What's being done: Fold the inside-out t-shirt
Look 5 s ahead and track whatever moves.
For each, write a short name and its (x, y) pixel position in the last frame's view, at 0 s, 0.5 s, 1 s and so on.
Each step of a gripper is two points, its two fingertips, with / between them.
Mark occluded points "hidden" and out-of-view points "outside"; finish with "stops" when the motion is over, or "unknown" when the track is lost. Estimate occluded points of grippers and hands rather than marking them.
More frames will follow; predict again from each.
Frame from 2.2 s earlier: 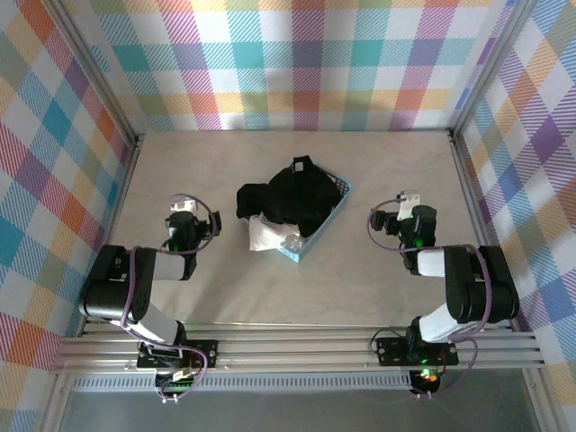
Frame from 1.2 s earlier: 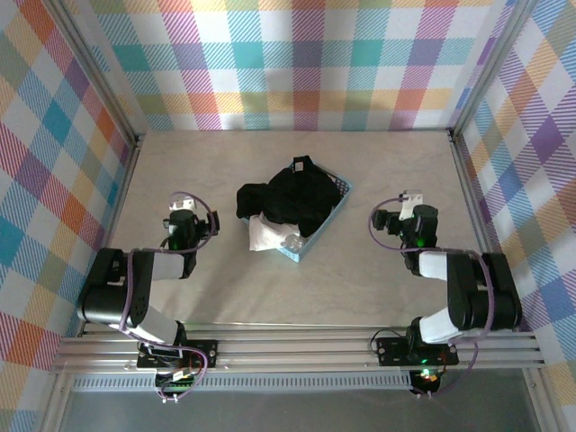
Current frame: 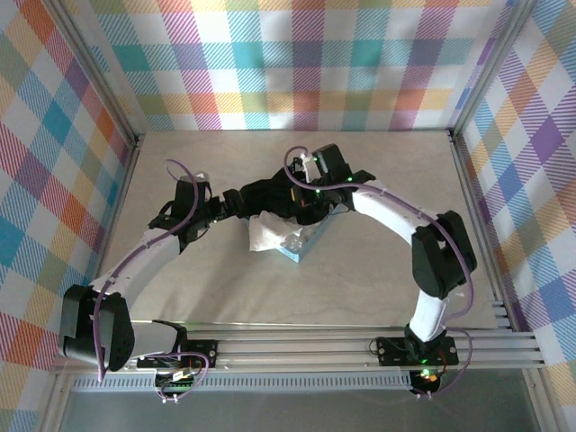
black t-shirt: (292, 193) (308, 162) (375, 167) (443, 173) (417, 204) (390, 236) (377, 250) (373, 252) stops
light blue plastic basket: (298, 209) (298, 209) (298, 209) (298, 209) (298, 209) (298, 209) (265, 195) (209, 173) (175, 159) (173, 159) (170, 159)
white cloth: (287, 223) (287, 223) (287, 223) (287, 223) (287, 223) (287, 223) (260, 208) (214, 182) (185, 165) (182, 162) (179, 162)
robot's left gripper: (206, 209)/(235, 199) (197, 202)/(226, 191) (232, 197)/(261, 194) (246, 196)/(274, 196) (252, 195)/(281, 197) (272, 207)/(300, 218) (255, 189)/(281, 197) (175, 171)/(199, 173) (246, 160)/(272, 165) (234, 142)/(259, 146) (232, 145)/(256, 146)
robot's right gripper: (296, 192)/(296, 192) (312, 127)/(312, 126) (386, 95)/(387, 95) (469, 107)/(470, 107) (422, 163)/(423, 164) (379, 199)/(379, 199) (351, 212)/(380, 213) (348, 213)/(376, 214) (337, 216)/(365, 217) (330, 213)/(357, 214) (323, 216)/(349, 217)

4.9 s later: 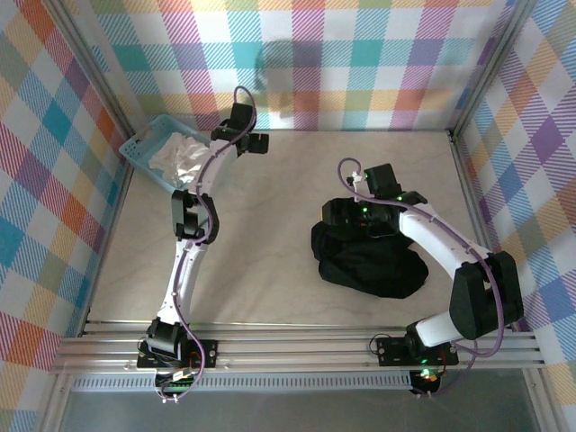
black t-shirt: (370, 250) (370, 249) (370, 248) (370, 248) (370, 248) (366, 226) (351, 212) (330, 212) (324, 211) stops
light blue plastic basket: (173, 159) (159, 162) (145, 170) (139, 175) stops
white cloth: (181, 162) (168, 167) (151, 179) (141, 188) stops
robot's left gripper: (235, 140)/(260, 143) (216, 160)/(239, 160) (195, 181)/(219, 177) (184, 190)/(209, 183) (306, 239)/(324, 246) (329, 243)/(329, 243) (265, 126)/(265, 127) (278, 137)/(278, 137) (258, 226)/(287, 231) (275, 231)/(297, 234) (290, 204)/(291, 204)
robot's right gripper: (324, 215)/(350, 216) (318, 218)/(344, 219) (317, 221)/(342, 221) (334, 220)/(364, 218) (367, 247)/(396, 249) (372, 218)/(372, 218) (365, 113)/(366, 113) (358, 112)/(364, 111) (335, 222)/(363, 220) (313, 252)/(330, 252) (317, 201)/(317, 201)

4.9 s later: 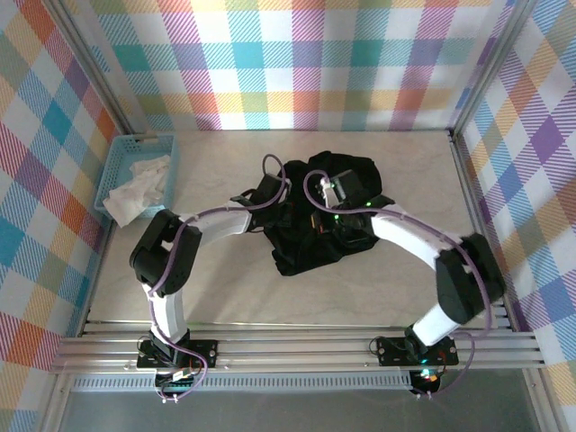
black t-shirt: (324, 210) (327, 205) (313, 213) (314, 218) (314, 224) (319, 222) (324, 223) (322, 222) (322, 222) (311, 213) (297, 201)
robot's left gripper: (288, 214)/(288, 214) (268, 125)/(268, 125) (263, 134)/(263, 134) (263, 179)/(263, 179) (262, 183)/(262, 183) (259, 177)/(259, 177) (261, 199)/(286, 202) (269, 186)/(292, 185) (273, 187)/(274, 187) (224, 94)/(224, 94) (147, 69)/(147, 69)
robot's right gripper: (315, 221)/(315, 221) (332, 130)/(332, 130) (320, 145)/(320, 145) (314, 213)/(328, 208) (301, 223)/(314, 217) (331, 169)/(331, 169) (345, 167)/(345, 167) (350, 184)/(350, 184) (350, 187)/(350, 187) (392, 99)/(392, 99) (411, 71)/(411, 71)

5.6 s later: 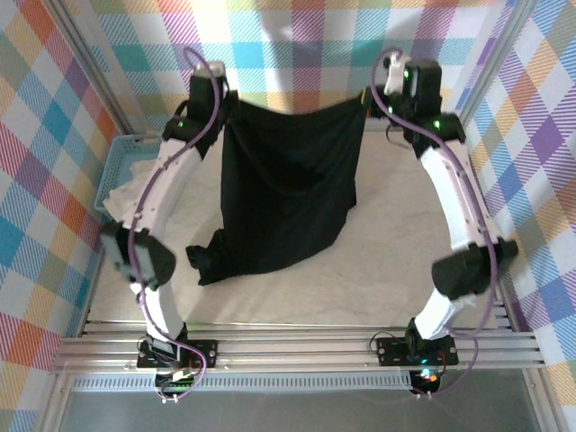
black t-shirt: (280, 187) (298, 187) (311, 192) (306, 212) (306, 212) (306, 212) (302, 211) (300, 204) stops
robot's left gripper: (222, 96)/(222, 96) (175, 33)/(175, 33) (232, 129)/(232, 129) (253, 174)/(267, 174) (281, 211)/(301, 214) (285, 219)/(294, 222) (279, 202)/(279, 202) (260, 180)/(260, 181) (247, 221)/(248, 221) (236, 225)/(240, 225) (248, 228)/(268, 232)
robot's right gripper: (369, 92)/(369, 92) (419, 33)/(419, 33) (395, 144)/(395, 144) (372, 176)/(372, 176) (368, 181)/(368, 181) (365, 183)/(365, 183) (366, 182)/(366, 182) (366, 173)/(366, 173) (365, 183)/(365, 183) stops

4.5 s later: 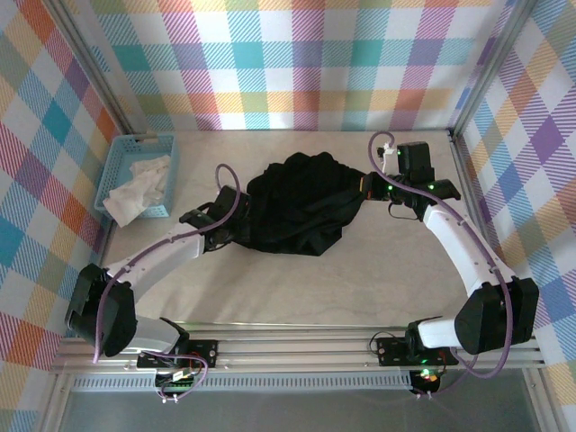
black t-shirt: (300, 204) (300, 204) (300, 204) (300, 204) (300, 199) (301, 185) (295, 128) (293, 119) (300, 195) (300, 210) (301, 212)
robot's left gripper: (236, 225)/(240, 225) (248, 229)/(268, 232) (250, 226)/(271, 231) (253, 225)/(258, 227) (242, 207)/(243, 207) (150, 155)/(151, 155) (214, 119)/(214, 119) (106, 24)/(106, 24) (245, 252)/(245, 252) (258, 256)/(278, 262) (318, 260)/(330, 276)
robot's right gripper: (364, 184)/(364, 184) (363, 184)/(363, 184) (362, 185)/(362, 185) (362, 185)/(362, 185) (364, 177)/(364, 177) (433, 140)/(433, 140) (375, 106)/(375, 106) outside (390, 222)/(390, 222) (384, 239)/(384, 239) (385, 230)/(385, 230)

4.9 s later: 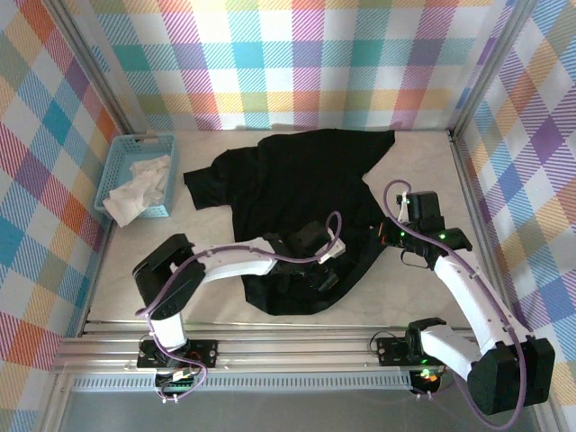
black t-shirt: (301, 212) (301, 212) (302, 213) (302, 213) (301, 212) (301, 211) (295, 202) (293, 196) (290, 204) (290, 201) (288, 198)
robot's left gripper: (318, 260)/(330, 277) (325, 265)/(325, 266) (319, 237)/(319, 238) (312, 212)/(312, 212) (308, 201)/(309, 201) (311, 199)/(311, 199) (307, 186)/(307, 186) (312, 182)/(312, 183) (306, 162)/(306, 162) (252, 121)/(252, 121) (232, 129)/(233, 129)
robot's right gripper: (385, 230)/(385, 230) (385, 232)/(385, 232) (383, 223)/(405, 226) (314, 281)/(325, 272) (300, 247)/(310, 239) (294, 216)/(306, 209) (294, 206)/(310, 199) (293, 202)/(311, 194) (298, 207)/(317, 200) (310, 215)/(310, 215) (295, 200)/(295, 200)

